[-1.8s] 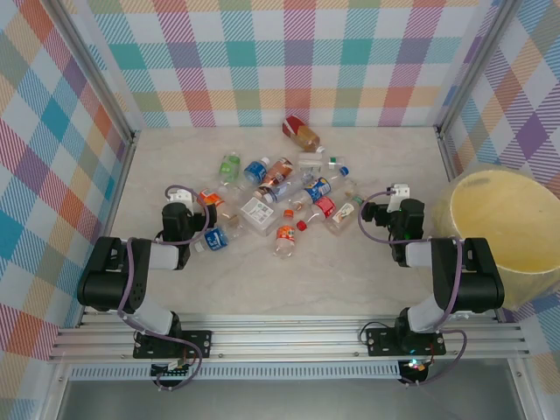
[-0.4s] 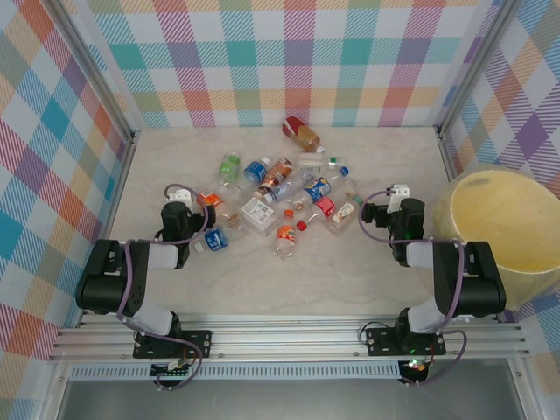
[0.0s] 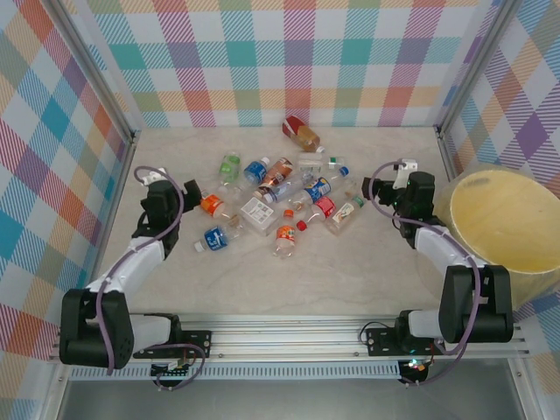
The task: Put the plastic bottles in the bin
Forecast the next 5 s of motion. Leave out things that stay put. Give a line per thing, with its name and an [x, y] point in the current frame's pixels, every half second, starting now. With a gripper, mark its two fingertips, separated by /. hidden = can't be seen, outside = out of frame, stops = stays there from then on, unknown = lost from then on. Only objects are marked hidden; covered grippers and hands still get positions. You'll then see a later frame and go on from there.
clear bottle with blue label and white cap: [220, 235] [220, 235] hidden hidden [244, 242] [254, 230] [278, 215] [301, 200] [305, 188] [341, 175] hidden
robot's left gripper: [159, 196]/[189, 185] [196, 225]/[226, 217] [225, 241]/[254, 242] [225, 234]/[253, 246] [233, 242]/[249, 250] [254, 224]/[267, 230] [291, 204]/[299, 211] [301, 199]/[308, 205] [300, 194]/[309, 201] [265, 182]/[288, 188] [232, 188]/[261, 184]
robot's right gripper: [369, 179]/[398, 180] [353, 178]/[378, 182] [352, 179]/[378, 184] [352, 178]/[378, 183] [353, 180]/[379, 184] [332, 179]/[351, 183] [304, 178]/[315, 172] [298, 183]/[306, 180] [296, 174]/[302, 172] [323, 161]/[338, 161] [431, 120]/[459, 121]

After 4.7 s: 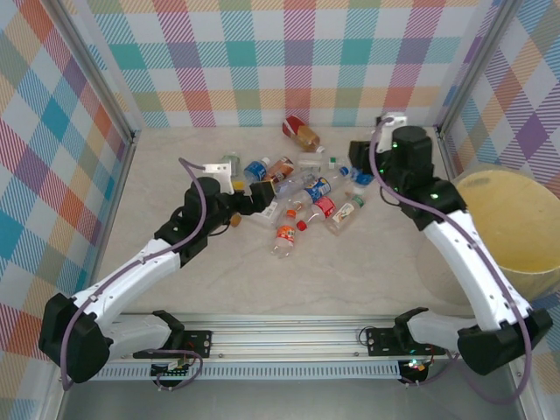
orange-label bottle with gold cap: [217, 207] [217, 207] [217, 207] [217, 207] [217, 207] [217, 207] [217, 207] [217, 207] [215, 209] [216, 202] [234, 187]
yellow bin: [497, 235] [497, 235] [497, 235] [494, 230] [492, 226] stops
robot's left gripper: [243, 184]/[269, 183] [231, 188]/[259, 183] [216, 196]/[245, 185] [212, 197]/[241, 185] [201, 203]/[231, 189] [195, 212]/[223, 194] [203, 224]/[223, 205] [213, 222]/[229, 206] [214, 221]/[226, 209] [206, 216]/[219, 207] [235, 193]/[248, 189]
robot's right gripper: [356, 143]/[375, 142] [479, 134]/[507, 140] [483, 181]/[505, 191] [466, 167]/[486, 177] [455, 158]/[481, 171] [425, 148]/[460, 161] [353, 162]/[378, 160] [353, 162]/[379, 160] [352, 163]/[379, 162] [346, 164]/[372, 165] [321, 170]/[340, 176]

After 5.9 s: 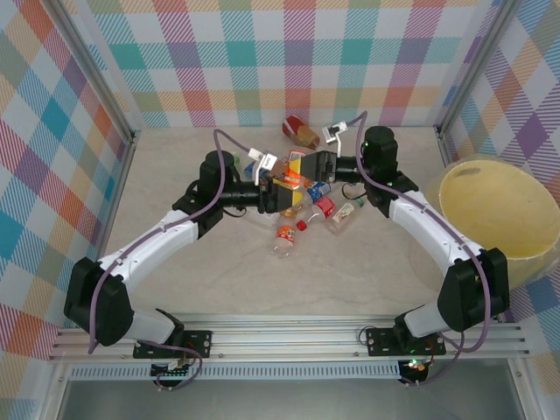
orange-label bottle with gold cap: [295, 184] [298, 178] [300, 177] [323, 179] [364, 160] [421, 157] [485, 170] [524, 178] hidden hidden hidden
robot's left gripper: [296, 191]/[301, 196] [300, 188]/[305, 193] [295, 186]/[307, 194] [275, 185]/[294, 193] [243, 190]/[269, 187] [242, 194]/[269, 189] [250, 195]/[276, 188] [252, 191]/[278, 182] [245, 193]/[272, 183] [236, 201]/[264, 189] [230, 214]/[257, 199]
robot's right gripper: [291, 166]/[297, 167] [292, 162]/[296, 163] [296, 160]/[302, 163] [314, 160]/[327, 162] [351, 148]/[371, 146] [410, 125]/[437, 122] [492, 143]/[522, 147] [510, 172]/[535, 179] [503, 183]/[536, 192] [493, 171]/[536, 189] [391, 149]/[422, 154]

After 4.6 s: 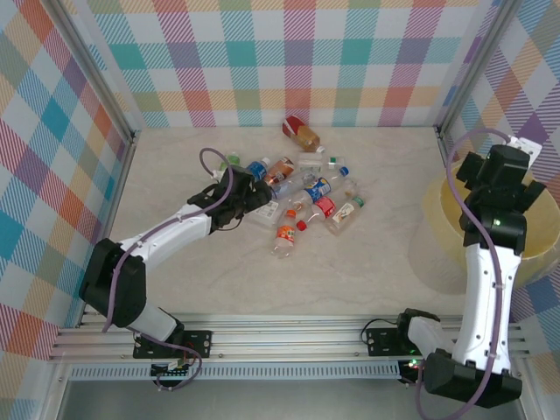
cream-label bottle with green neck: [345, 214] [345, 214] [345, 215] [347, 215] [349, 216] hidden hidden [430, 129] [470, 132] hidden hidden
robot's left gripper: [235, 205]/[262, 192] [229, 214]/[256, 199] [227, 220]/[254, 205] [227, 221]/[253, 205] [224, 222]/[250, 206] [223, 226]/[249, 210] [230, 213]/[253, 197] [233, 210]/[256, 194] [239, 206]/[262, 190] [240, 201]/[264, 185] [240, 198]/[264, 183]
robot's right gripper: [482, 161]/[525, 181] [367, 156]/[396, 159] [336, 200]/[362, 214] [333, 210]/[357, 224] [336, 218]/[358, 229] [344, 216]/[359, 222] [358, 182]/[375, 185] [399, 142]/[421, 145] [456, 150]/[478, 159] [483, 191]/[503, 204] [472, 215]/[491, 227]

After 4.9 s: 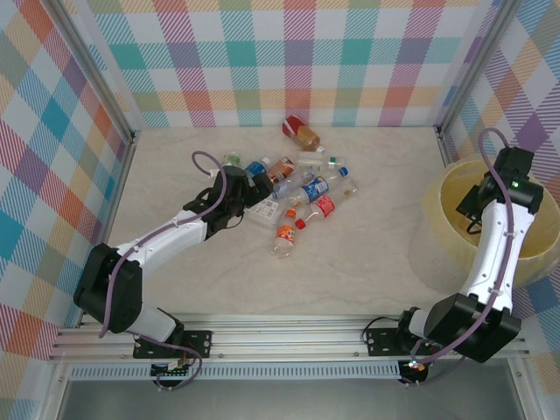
square clear bottle with white label: [260, 208] [260, 208] [260, 208] [260, 208] [260, 208] [260, 208] [260, 209] [258, 210] [261, 200] [267, 191] [274, 186]
robot's left gripper: [240, 197]/[264, 182] [237, 202]/[262, 187] [232, 202]/[258, 187] [227, 214]/[252, 197] [235, 215]/[258, 194] [236, 212]/[254, 189] [236, 216]/[253, 194] [236, 214]/[252, 196] [235, 190]/[256, 176] [257, 177]/[278, 166] [273, 172]/[293, 162]
robot's right gripper: [471, 211]/[490, 222] [472, 221]/[499, 237] [463, 187]/[494, 211] [410, 155]/[439, 169] [356, 161]/[380, 165] [336, 172]/[361, 172] [335, 177]/[360, 175] [331, 179]/[356, 177] [324, 177]/[345, 182] [301, 187]/[319, 190] [283, 197]/[299, 200]

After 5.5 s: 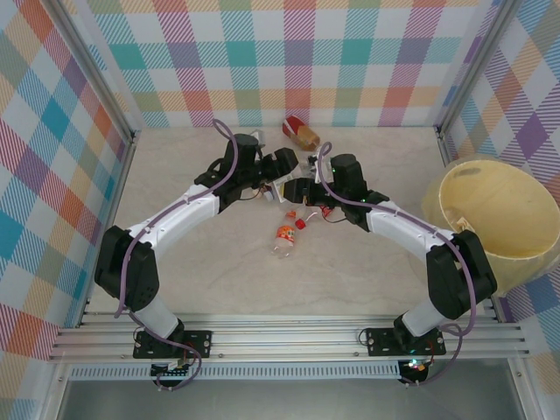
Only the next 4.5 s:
square clear bottle with white label: [281, 182] [287, 181] [318, 170] [361, 129] [484, 126] hidden hidden hidden hidden hidden
robot's left gripper: [275, 169]/[295, 159] [263, 167]/[289, 156] [226, 168]/[255, 154] [229, 183]/[259, 171] [247, 181]/[276, 170] [248, 180]/[277, 169] [242, 181]/[272, 170] [240, 183]/[269, 172] [239, 194]/[267, 182] [239, 196]/[266, 183]
robot's right gripper: [281, 190]/[291, 191] [286, 191]/[297, 192] [307, 189]/[322, 188] [354, 150]/[375, 146] [457, 147]/[485, 153] [489, 194]/[513, 204] [467, 207]/[491, 220] [490, 202]/[526, 225] [446, 157]/[474, 179] [341, 163]/[366, 166]

